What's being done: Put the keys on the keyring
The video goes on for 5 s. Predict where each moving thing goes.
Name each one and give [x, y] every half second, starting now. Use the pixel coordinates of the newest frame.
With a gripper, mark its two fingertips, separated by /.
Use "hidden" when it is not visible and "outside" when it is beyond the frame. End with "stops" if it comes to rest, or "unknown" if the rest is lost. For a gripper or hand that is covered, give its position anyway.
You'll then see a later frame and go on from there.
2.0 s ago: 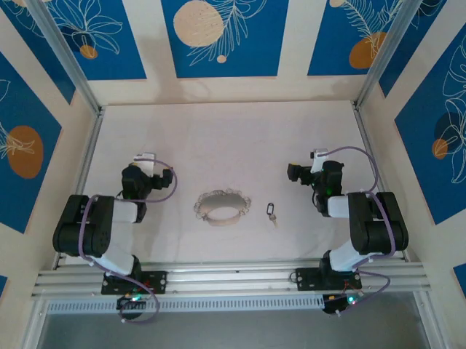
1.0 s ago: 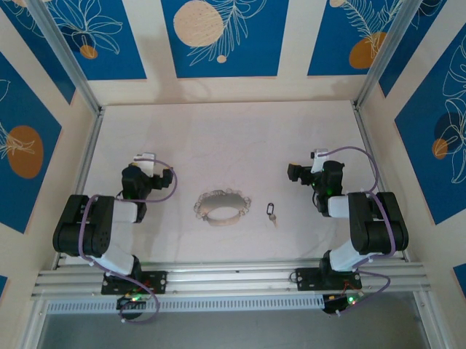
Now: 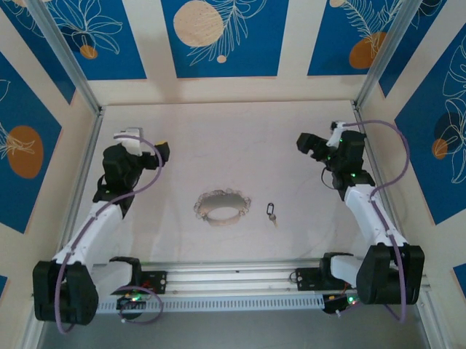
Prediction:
metal key holder with small rings: [222, 207] [222, 207] [222, 207] [223, 205] [223, 198] [223, 189] [223, 185] stops
robot's left gripper: [138, 142]/[164, 142] [178, 179]/[200, 180] [198, 200]/[218, 199] [206, 197]/[226, 196] [209, 188]/[229, 187] [205, 172]/[224, 170] [205, 164]/[222, 164] [197, 165]/[215, 164] [195, 167]/[214, 166] stops
robot's right gripper: [302, 136]/[321, 143] [253, 188]/[264, 190] [246, 205]/[252, 206] [240, 203]/[244, 204] [239, 192]/[242, 193] [238, 175]/[246, 178] [240, 191]/[252, 194] [234, 193]/[246, 196] [232, 187]/[244, 189] [236, 188]/[248, 189] [235, 192]/[247, 193]

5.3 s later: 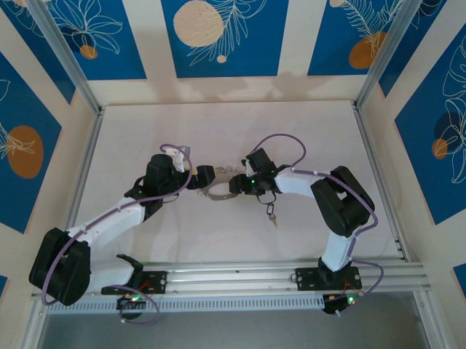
robot's left gripper: [195, 171]/[214, 169] [195, 171]/[214, 170] [197, 171]/[214, 170] [197, 171]/[215, 170] [198, 171]/[216, 170] [198, 171]/[216, 170] [199, 174]/[216, 171] [197, 175]/[214, 171] [199, 174]/[215, 173] [209, 161]/[221, 165] [220, 158]/[226, 162]
robot's right gripper: [232, 188]/[244, 189] [234, 186]/[245, 186] [235, 187]/[243, 185] [235, 185]/[242, 182] [237, 182]/[242, 179] [238, 180]/[238, 180] [239, 195]/[239, 195] [242, 187]/[242, 187] [239, 183]/[239, 183] [239, 169]/[239, 169] [237, 166]/[237, 166]

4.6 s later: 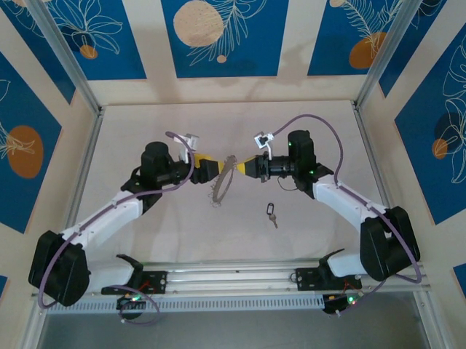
metal key holder with small rings: [224, 181] [225, 185] [227, 190] [221, 183] [229, 194] [229, 194] [230, 195] [230, 200] stops
robot's left gripper: [211, 159]/[222, 163] [222, 158]/[227, 162] [227, 160]/[231, 164] [232, 163]/[234, 165] [234, 164]/[235, 166] [234, 165]/[235, 166] [234, 169]/[235, 170] [231, 172]/[234, 174] [229, 181]/[233, 182] [230, 177]/[233, 178] [232, 174]/[235, 175]
robot's right gripper: [238, 166]/[238, 166] [236, 167]/[236, 167] [235, 168]/[235, 168] [233, 169]/[233, 169] [233, 169]/[233, 169] [233, 168]/[234, 168] [233, 172]/[233, 172] [236, 177]/[236, 177] stops

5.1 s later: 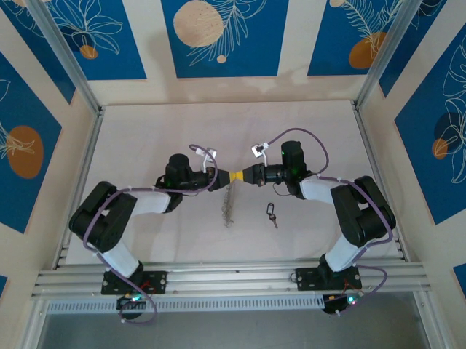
metal key holder with small rings: [229, 201] [227, 200] [241, 189] [232, 184] [237, 174] [246, 174] [242, 176] [238, 171] [243, 169] [244, 166] [236, 159]
robot's left gripper: [233, 174]/[235, 175] [234, 174]/[235, 174] [233, 172]/[233, 172] [234, 160]/[234, 160] [237, 155]/[237, 155] [239, 154]/[239, 154] [241, 152]/[241, 152] [241, 149]/[241, 149] [228, 134]/[229, 139] [221, 135]/[223, 138] [223, 132]/[226, 136]
robot's right gripper: [236, 175]/[236, 175] [237, 174]/[237, 174] [250, 160]/[255, 158] [254, 157]/[268, 157] [252, 153]/[259, 150] [249, 157]/[251, 152] [247, 156]/[248, 152] [244, 154]/[244, 153] [244, 150]/[244, 149] [244, 145]/[244, 145] [239, 134]/[239, 134]

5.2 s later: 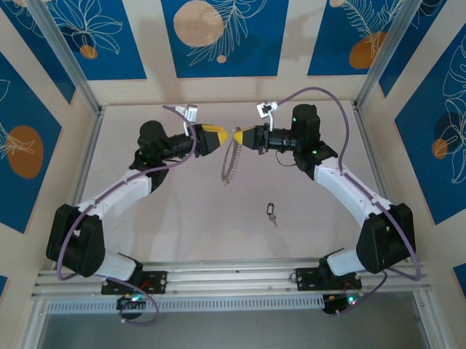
robot's left gripper: [224, 130]/[227, 134] [222, 128]/[225, 131] [225, 126]/[227, 129] [227, 126]/[228, 128] [228, 126]/[228, 128] [227, 129]/[228, 131] [228, 130]/[228, 131] [230, 133]/[230, 133] [232, 132]/[232, 132] [234, 134]/[234, 134] [238, 132]/[238, 132]
robot's right gripper: [234, 135]/[235, 135] [233, 133]/[233, 133] [236, 131]/[236, 131] [234, 132]/[234, 132] [233, 132]/[233, 132] [233, 131]/[233, 131] [231, 132]/[231, 132] [236, 132]/[238, 130] [250, 135]/[253, 130] [247, 135]/[248, 130] [243, 134]/[244, 131]

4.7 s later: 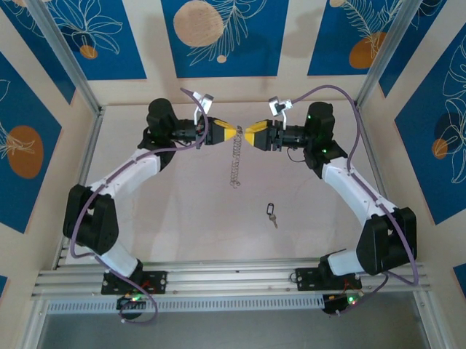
metal key holder with small rings: [237, 157] [242, 156] [240, 154] [238, 156] [239, 157] [242, 155] [240, 148] [236, 150] [237, 152] stops
robot's left gripper: [236, 132]/[236, 132] [238, 131]/[238, 131] [238, 132]/[238, 132] [239, 132]/[239, 132] [235, 124]/[234, 128] [228, 121]/[228, 124] [233, 123]/[232, 127] [236, 126]/[236, 128] [236, 127]/[236, 127] [237, 133]/[237, 133] [240, 134]/[240, 134]
robot's right gripper: [244, 136]/[246, 131] [243, 134]/[244, 130] [245, 132]/[247, 127] [240, 132]/[240, 130] [241, 130]/[241, 130] [244, 127]/[244, 127] [239, 123]/[239, 123] [237, 123]/[237, 122] [238, 123]/[238, 121] [257, 136]/[261, 132] [260, 153]/[265, 151]

